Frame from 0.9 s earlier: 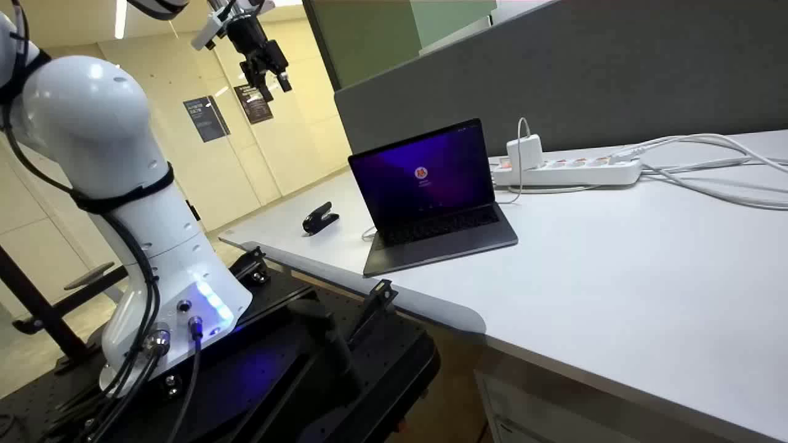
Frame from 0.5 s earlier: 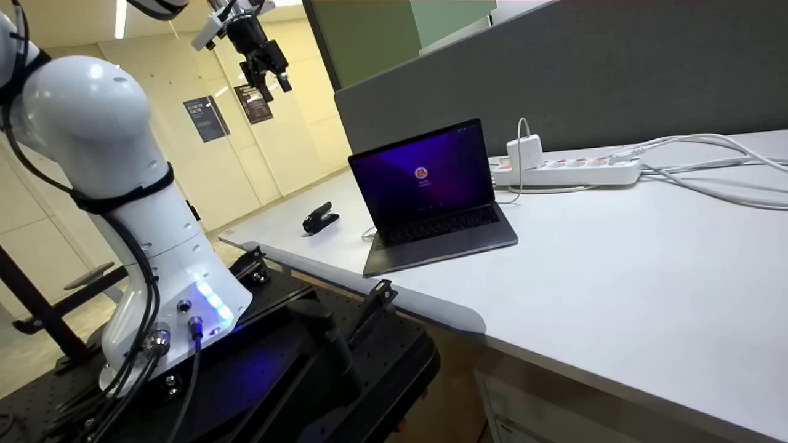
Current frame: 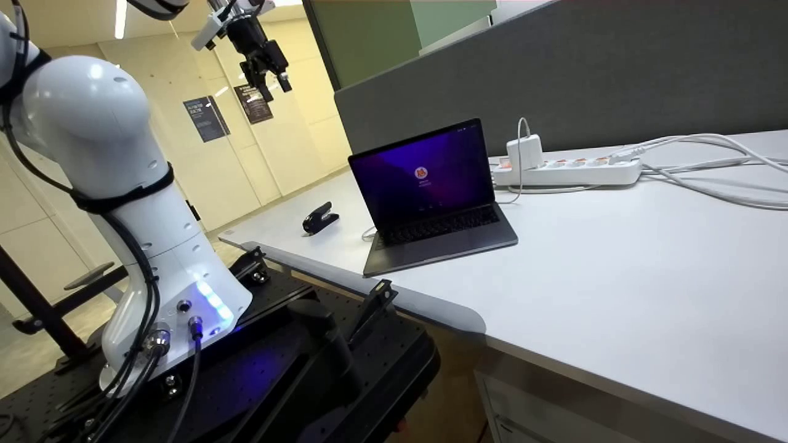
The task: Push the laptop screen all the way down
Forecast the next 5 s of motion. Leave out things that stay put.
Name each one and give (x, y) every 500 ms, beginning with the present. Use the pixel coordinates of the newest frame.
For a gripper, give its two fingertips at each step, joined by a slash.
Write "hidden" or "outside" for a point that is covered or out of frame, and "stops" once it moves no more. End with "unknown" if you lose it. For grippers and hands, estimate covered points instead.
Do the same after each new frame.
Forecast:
gripper: (289, 91)/(271, 101) (302, 90)/(283, 99) (343, 90)/(318, 101) (353, 91)/(327, 103) (393, 102)/(360, 116) (417, 113)/(381, 127) (420, 117)/(385, 131) (430, 132)/(394, 146) (429, 138)/(394, 151) (424, 151)/(386, 159) (428, 169)/(387, 177)

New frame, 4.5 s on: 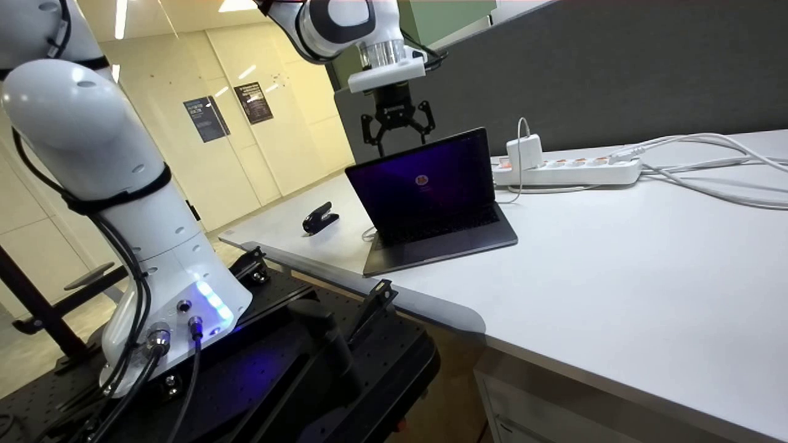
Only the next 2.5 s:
dark gray laptop screen lid: (425, 182) (426, 189) (428, 196) (430, 204) (434, 217) (437, 231)
gripper: (424, 152)/(386, 160) (429, 170)/(388, 178) (447, 177)/(404, 190) (448, 181)/(405, 193) (461, 202)/(419, 214) (465, 220)/(425, 232)

